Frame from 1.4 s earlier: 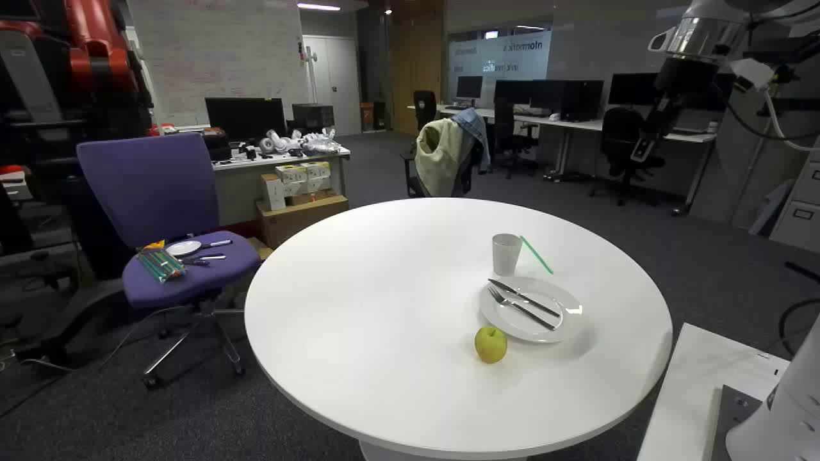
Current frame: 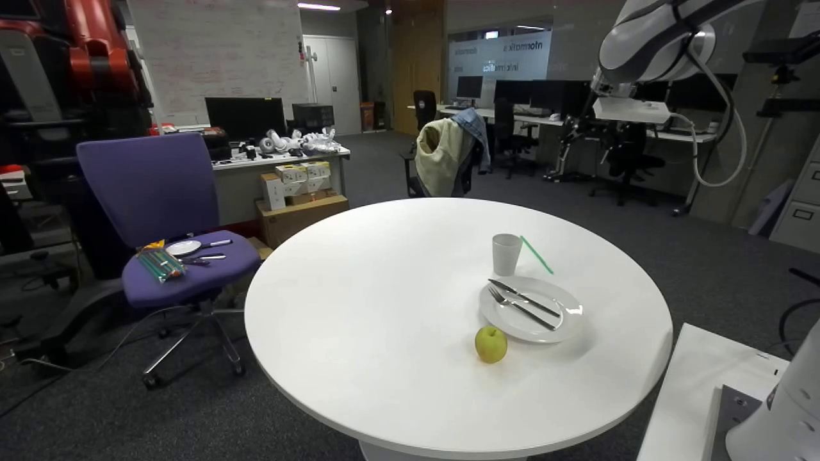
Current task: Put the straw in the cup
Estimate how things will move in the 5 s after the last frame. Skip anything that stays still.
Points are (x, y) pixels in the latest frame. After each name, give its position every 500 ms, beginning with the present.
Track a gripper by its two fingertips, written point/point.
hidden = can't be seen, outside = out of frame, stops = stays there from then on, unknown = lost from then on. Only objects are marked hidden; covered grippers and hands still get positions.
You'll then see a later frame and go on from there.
gripper: (598, 161)/(563, 159) (602, 163)/(568, 162) (600, 165)/(565, 163) (569, 166)/(537, 162) (559, 185)/(529, 185) (568, 198)/(539, 200) (570, 199)/(541, 201) (569, 201)/(541, 204) (558, 233)/(532, 237) (550, 245)/(524, 246) (549, 249)/(526, 248)

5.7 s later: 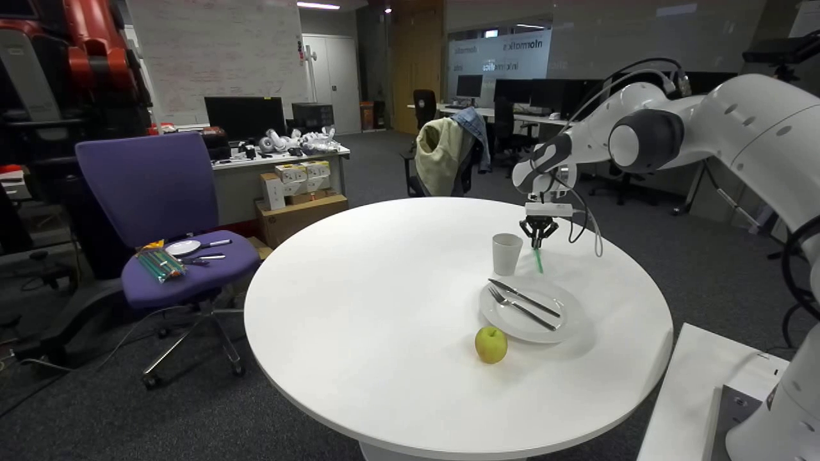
green straw: (537, 252) (531, 245) (524, 224) (521, 212) (520, 206) (520, 205) (518, 211) (515, 217) (512, 224) (510, 229) (509, 231)
gripper: (538, 248)/(535, 248) (531, 238)/(531, 238) (525, 215)/(525, 215) (523, 202)/(523, 202) (524, 192)/(524, 192) (525, 189)/(524, 189) (522, 193)/(522, 193) (518, 198)/(518, 198) (517, 197)/(516, 197) (514, 198)/(514, 198) (506, 206)/(505, 206)

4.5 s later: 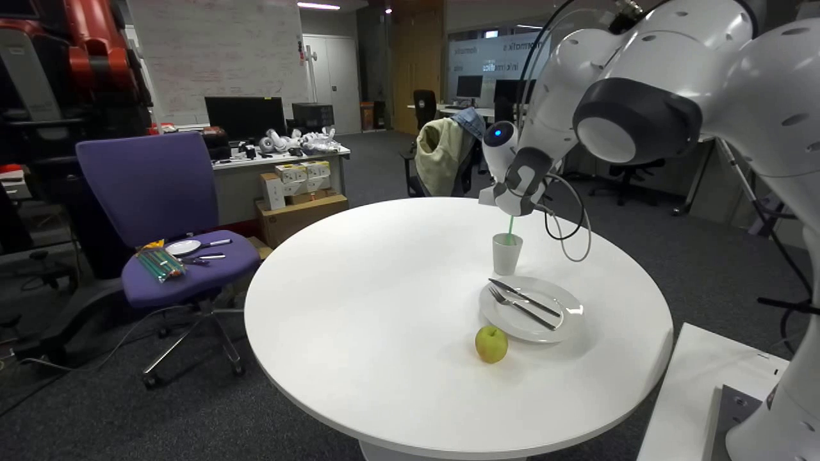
gripper: (514, 198)/(514, 198) (506, 205)/(506, 205) (502, 215)/(499, 215) (516, 200)/(497, 199) (539, 167)/(509, 163) (547, 164)/(517, 163) (549, 185)/(519, 187) (551, 206)/(523, 211) (573, 215)/(544, 229) (569, 219)/(549, 244) (547, 221)/(533, 244)

